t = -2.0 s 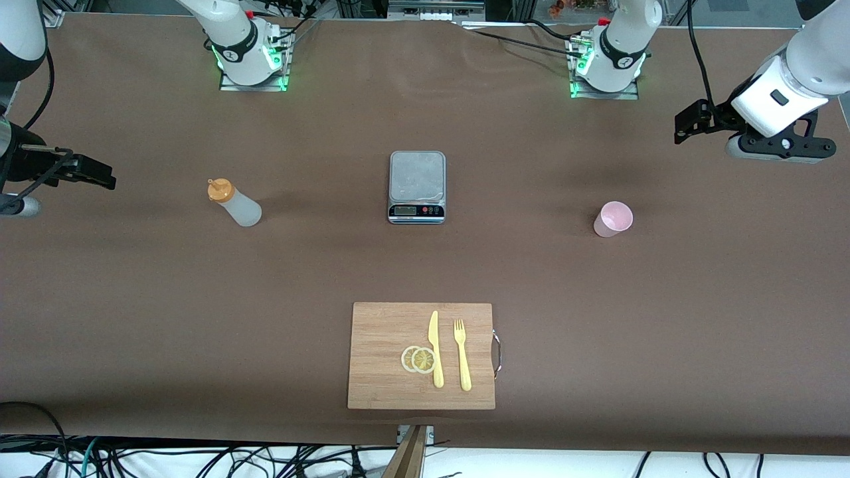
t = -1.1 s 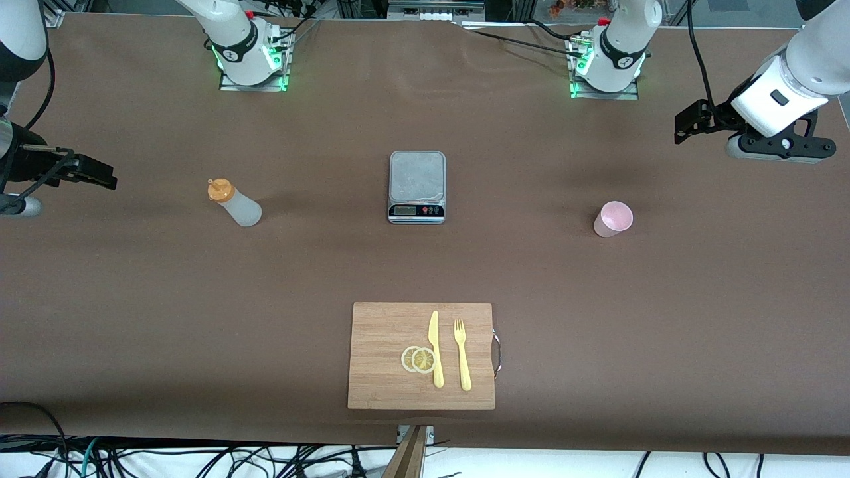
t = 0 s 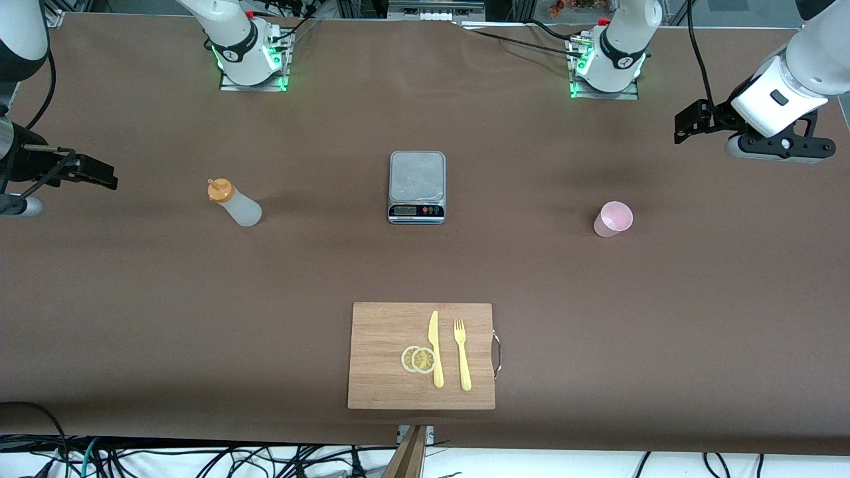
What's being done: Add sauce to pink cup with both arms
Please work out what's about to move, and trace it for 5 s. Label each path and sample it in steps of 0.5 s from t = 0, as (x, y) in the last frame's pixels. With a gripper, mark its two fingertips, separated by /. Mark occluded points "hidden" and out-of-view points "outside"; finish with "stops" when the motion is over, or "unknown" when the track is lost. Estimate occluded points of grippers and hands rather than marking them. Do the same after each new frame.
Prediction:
robot's left gripper: (678, 139)/(727, 143) (678, 139)/(727, 143) (677, 139)/(727, 143) (677, 139)/(727, 143) (677, 139)/(727, 143) (677, 139)/(727, 143) (677, 139)/(727, 143) (677, 139)/(727, 143) (671, 142)/(719, 146) (660, 157)/(706, 161) (645, 177)/(687, 180)

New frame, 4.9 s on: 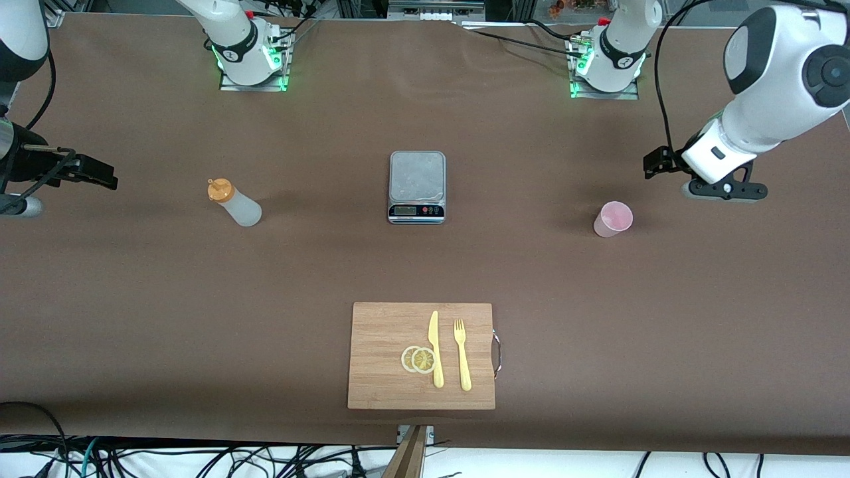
pink cup: (612, 219) (612, 219) (612, 219) (612, 219) (612, 219) (612, 218) (608, 213) (573, 193) (479, 157) (441, 157) (422, 168)
robot's left gripper: (648, 174)/(691, 177) (636, 192)/(675, 195) (635, 202)/(672, 204) (630, 216)/(664, 217) (618, 214)/(651, 215) (616, 216)/(633, 217) (624, 220)/(625, 220) (586, 196)/(587, 197) (491, 155)/(492, 155) (423, 155)/(424, 155) (424, 171)/(425, 171)

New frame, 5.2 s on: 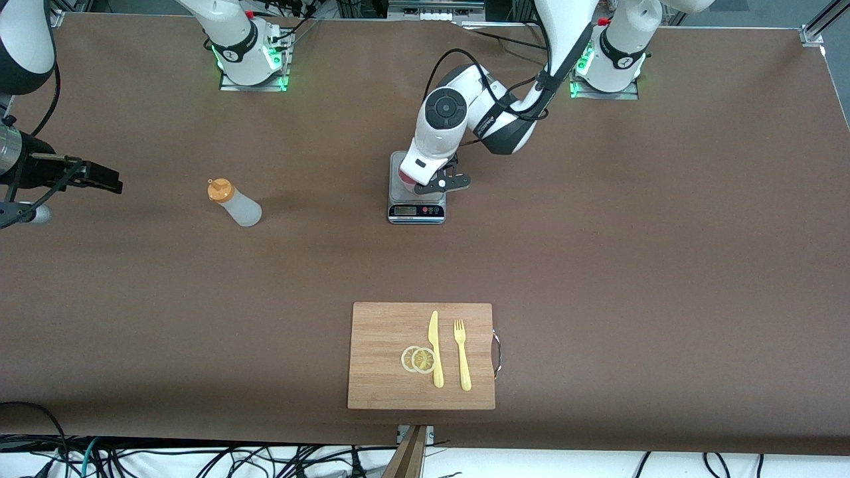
robot's left gripper: (424, 172)/(427, 171) (416, 171)/(441, 166) (438, 162)/(476, 155) (552, 161)/(594, 161) (661, 156)/(707, 155) stops
robot's right gripper: (66, 186)/(117, 189) (69, 185)/(119, 188) (75, 181)/(125, 182) (85, 192)/(131, 177) (92, 205)/(124, 175) (133, 218)/(143, 180) (156, 217)/(157, 177) (164, 208)/(161, 170) (195, 206)/(191, 171) (202, 209)/(200, 176) (225, 216)/(224, 184)

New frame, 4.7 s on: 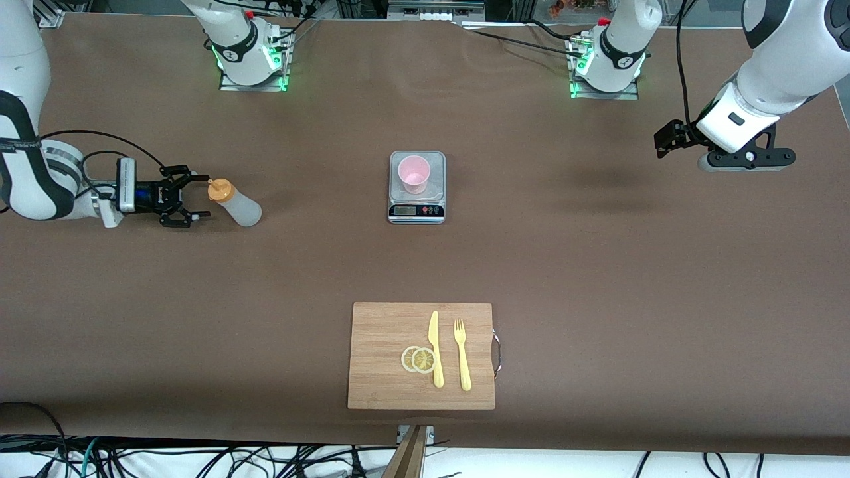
sauce bottle with orange cap: (235, 203) (235, 203) (236, 206) (236, 218) (240, 237) (261, 246) (292, 242) (324, 237) (344, 226) (354, 206) (354, 192)
robot's right gripper: (210, 211)/(209, 178) (232, 219)/(231, 186) (249, 219)/(247, 187) (257, 219)/(256, 205) (257, 244)/(256, 232) (290, 259)/(289, 248) (310, 258)/(309, 248) (336, 252)/(335, 242) (348, 241)/(346, 231) (362, 218)/(360, 208) (357, 201)/(353, 191)

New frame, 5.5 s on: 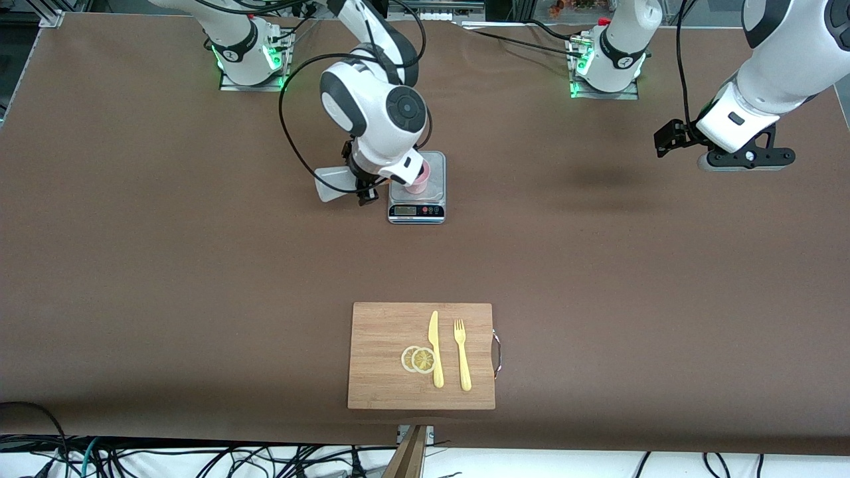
sauce bottle with orange cap: (352, 181) (360, 176) (362, 175) (363, 174) (363, 174) (362, 175) (359, 179) (356, 186) (330, 199) (297, 215) (263, 228)
robot's right gripper: (352, 190)/(349, 180) (359, 186)/(356, 176) (360, 185)/(357, 175) (360, 185)/(357, 176) (360, 186)/(356, 176) (359, 185)/(355, 176) (362, 186)/(358, 176) (361, 192)/(357, 183) (344, 205)/(340, 195) (309, 228)/(305, 218) (273, 237)/(270, 227)

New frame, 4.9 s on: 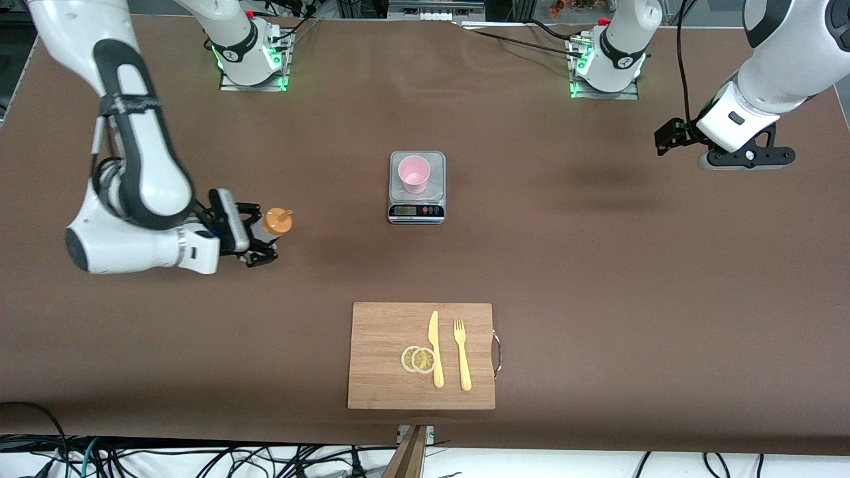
sauce bottle with orange cap: (270, 228) (232, 226) (207, 223) stops
robot's left gripper: (660, 151)/(707, 150) (660, 151)/(707, 150) (660, 151)/(707, 150) (660, 151)/(707, 150) (666, 153)/(714, 149) (670, 155)/(718, 151) (699, 190)/(747, 182) (707, 193)/(755, 184) stops
robot's right gripper: (281, 236)/(277, 227) (243, 230)/(240, 220) (222, 220)/(220, 211) (222, 218)/(221, 209) (221, 219)/(220, 207) (210, 232)/(209, 200) (169, 246)/(173, 212) (114, 261)/(118, 221) (141, 281)/(141, 238) (186, 290)/(199, 252) (215, 270)/(243, 244)

